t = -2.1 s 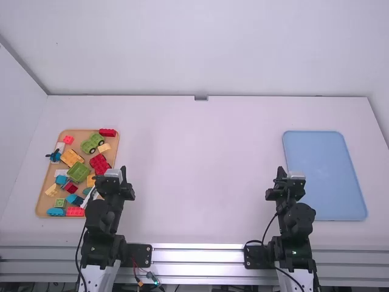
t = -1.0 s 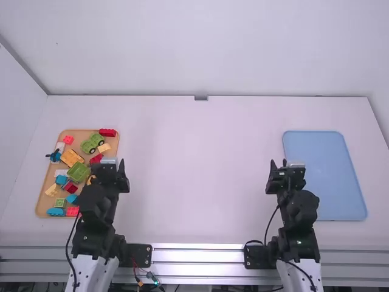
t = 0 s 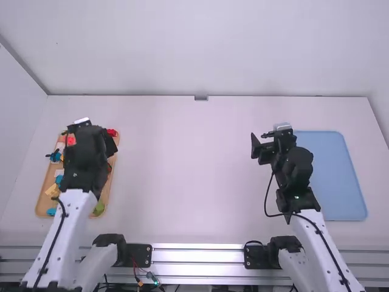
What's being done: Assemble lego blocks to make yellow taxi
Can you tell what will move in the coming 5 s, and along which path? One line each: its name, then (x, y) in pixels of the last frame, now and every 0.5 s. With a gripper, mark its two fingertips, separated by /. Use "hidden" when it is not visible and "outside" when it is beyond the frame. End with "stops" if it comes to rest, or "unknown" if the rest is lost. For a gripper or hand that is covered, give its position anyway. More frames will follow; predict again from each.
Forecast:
yellow lego car base: (72, 159) (72, 159) (72, 159) (72, 159) (72, 159) (72, 159) (72, 159) (73, 159) (73, 159) (79, 150) (126, 122)
robot's left gripper: (76, 146)/(102, 136) (51, 159)/(73, 142) (60, 165)/(77, 149) (62, 166)/(78, 151) (65, 169)/(81, 154) (65, 166)/(79, 152) (70, 167)/(82, 155) (71, 169)/(84, 156) (73, 167)/(83, 157) (65, 158)/(76, 149) (114, 132)/(127, 135)
robot's right gripper: (252, 134)/(278, 129) (248, 128)/(276, 122) (241, 130)/(268, 121) stops

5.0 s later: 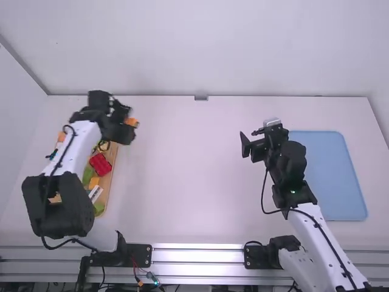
yellow lego car base: (126, 122) (166, 152) (197, 176) stops
robot's left gripper: (114, 132)/(127, 135) (186, 161)/(187, 175) (192, 168)/(192, 181) (192, 166)/(192, 188) (183, 144)/(188, 165) (99, 130)/(123, 128) (51, 176)/(70, 156) (41, 207)/(40, 184) (50, 198)/(49, 177) (50, 198)/(47, 180) (55, 200)/(51, 183)
robot's right gripper: (241, 132)/(268, 124) (245, 140)/(275, 131) (247, 141)/(277, 132) (245, 137)/(274, 129) (245, 137)/(274, 129) (245, 135)/(275, 127) (245, 134)/(275, 126) (244, 134)/(273, 125) (238, 133)/(265, 123) stops

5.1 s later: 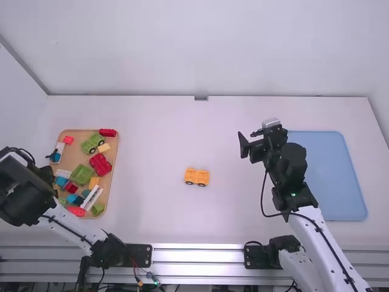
pale yellow sloped lego block: (52, 190) hidden hidden hidden hidden hidden hidden (162, 121) (185, 126) hidden hidden
robot's left gripper: (56, 198)/(52, 182) (57, 196)/(54, 182) (58, 195)/(55, 185) (58, 193)/(56, 188) (57, 193)/(56, 190) (45, 182)/(45, 178) (80, 128)/(83, 125) (164, 124)/(167, 127) (182, 124)/(185, 128) (193, 132)/(196, 135) (197, 135)/(200, 139)
robot's right gripper: (239, 132)/(267, 123) (239, 132)/(267, 123) (239, 132)/(267, 123) (239, 132)/(267, 123) (239, 133)/(267, 124) (233, 134)/(260, 123) (229, 126)/(254, 118) (213, 124)/(225, 116) (200, 134)/(206, 127) (200, 134)/(206, 129) (201, 135)/(207, 132)

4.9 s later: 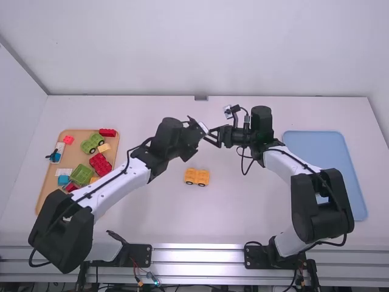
pale yellow sloped lego block: hidden hidden hidden hidden hidden hidden hidden (202, 139) (194, 141) (194, 145) (193, 147)
robot's left gripper: (195, 134)/(198, 138) (202, 138)/(205, 142) (200, 139)/(203, 143) (198, 138)/(201, 142) (199, 139)/(201, 143) (198, 135)/(204, 145) (188, 130)/(204, 152) (177, 124)/(186, 143) (184, 136)/(188, 153) (187, 139)/(189, 158) (189, 141)/(191, 159)
robot's right gripper: (201, 135)/(207, 132) (201, 138)/(207, 136) (199, 140)/(203, 138) (200, 140)/(203, 139) (201, 140)/(205, 138) (201, 139)/(204, 138) (204, 138)/(207, 136) (201, 139)/(203, 135) (193, 142)/(195, 136) (194, 145)/(195, 140) (194, 149)/(195, 143)

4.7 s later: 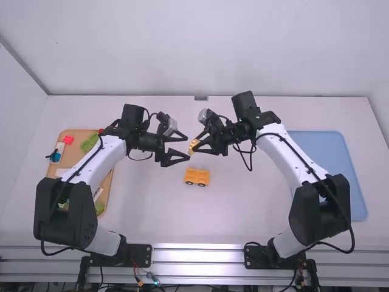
pale yellow sloped lego block: (194, 147) (193, 147) (192, 148) (190, 149) (183, 159) (175, 168) (169, 175) stops
robot's left gripper: (187, 139)/(189, 157) (190, 142)/(191, 158) (190, 145)/(191, 156) (191, 148)/(191, 153) (190, 148)/(191, 153) (176, 161)/(175, 168) (166, 172)/(166, 178) (166, 164)/(166, 186) (165, 151)/(165, 175) (167, 158)/(166, 182) (170, 166)/(170, 188)
robot's right gripper: (194, 148)/(195, 142) (193, 151)/(193, 144) (191, 152)/(192, 145) (192, 151)/(192, 145) (191, 158)/(192, 136) (198, 151)/(205, 132) (198, 152)/(205, 133) (197, 153)/(204, 133) (197, 150)/(204, 130) (200, 150)/(207, 128) (201, 169)/(204, 145)

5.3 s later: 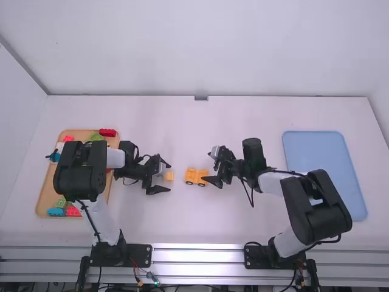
pale yellow sloped lego block: (168, 176) (168, 176) (168, 176) (168, 176) (168, 176) (171, 176) (173, 175) (178, 174) (186, 174) (191, 176) (192, 177)
robot's left gripper: (171, 167)/(170, 189) (169, 164)/(171, 186) (170, 168)/(171, 183) (170, 172)/(171, 183) (170, 174)/(170, 180) (170, 175)/(170, 181) (173, 173)/(173, 179) (178, 172)/(178, 178) (190, 172)/(190, 178) stops
robot's right gripper: (202, 177)/(208, 154) (199, 185)/(203, 162) (201, 184)/(205, 162) (201, 185)/(205, 163) (201, 185)/(205, 163) (200, 187)/(204, 165) (198, 187)/(203, 165) (195, 186)/(200, 166) (196, 185)/(198, 172) stops

